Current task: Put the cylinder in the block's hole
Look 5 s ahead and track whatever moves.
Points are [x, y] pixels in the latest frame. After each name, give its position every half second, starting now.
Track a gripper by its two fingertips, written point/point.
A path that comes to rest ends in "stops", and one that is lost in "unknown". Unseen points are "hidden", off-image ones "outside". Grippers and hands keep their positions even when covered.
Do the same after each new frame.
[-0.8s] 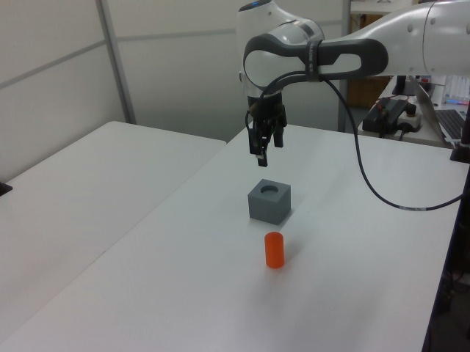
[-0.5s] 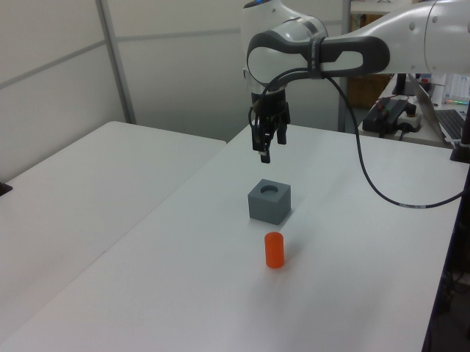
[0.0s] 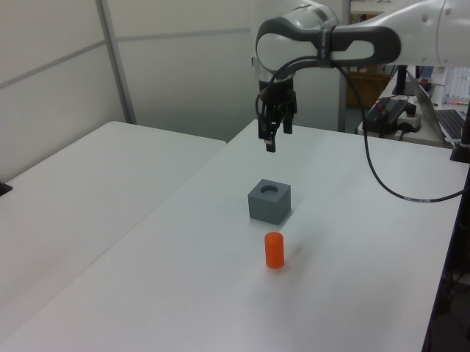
orange cylinder: [275, 250] [275, 250] [275, 250] [275, 250] [273, 251] [265, 233] [262, 193] [268, 174] [270, 180] stops
gripper: [288, 133]/[272, 151] [306, 149]/[296, 169] [294, 197]/[288, 220] [285, 222]/[280, 245] [280, 235]/[277, 253] [273, 231]/[270, 244] [268, 168]/[260, 177] [277, 164]/[268, 172] [278, 168]/[269, 176] [282, 170]/[272, 178] [287, 142]/[270, 156]

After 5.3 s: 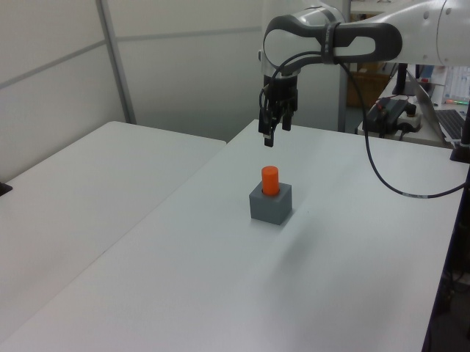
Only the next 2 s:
gripper: [286, 130]/[270, 145] [289, 134]/[273, 150] stops

